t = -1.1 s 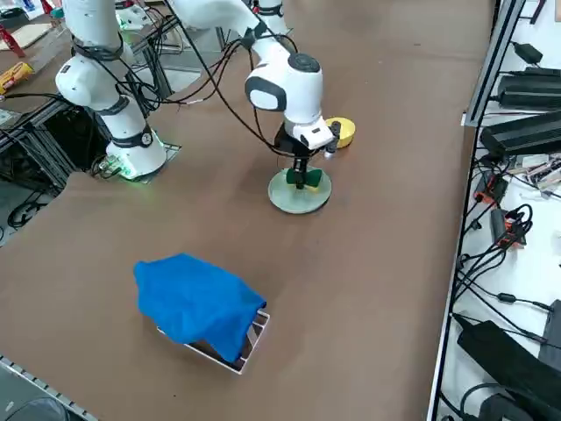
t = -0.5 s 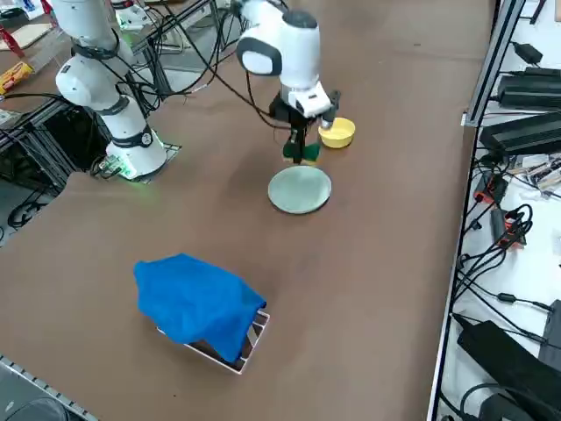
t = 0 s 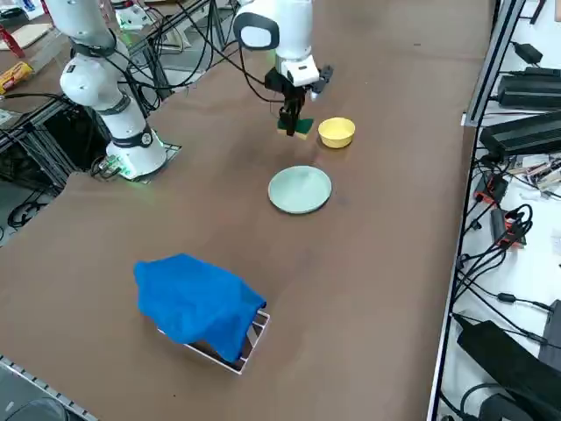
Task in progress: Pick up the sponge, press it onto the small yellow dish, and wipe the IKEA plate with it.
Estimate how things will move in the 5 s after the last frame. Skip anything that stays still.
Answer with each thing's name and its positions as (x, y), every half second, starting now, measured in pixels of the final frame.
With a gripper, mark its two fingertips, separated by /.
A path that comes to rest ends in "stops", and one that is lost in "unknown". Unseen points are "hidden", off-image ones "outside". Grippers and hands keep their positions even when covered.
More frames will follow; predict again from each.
green and yellow sponge: (295, 127) (292, 120) (288, 113) (285, 123) (284, 128) stops
gripper: (291, 133)/(295, 126) (290, 118)/(294, 112) (284, 120)/(288, 114) (279, 132)/(283, 126) (278, 135)/(283, 128) (278, 134)/(287, 121) (284, 120)/(295, 105) (288, 93)/(300, 76) (292, 49)/(307, 31) (289, 46)/(307, 27) (279, 50)/(303, 32)

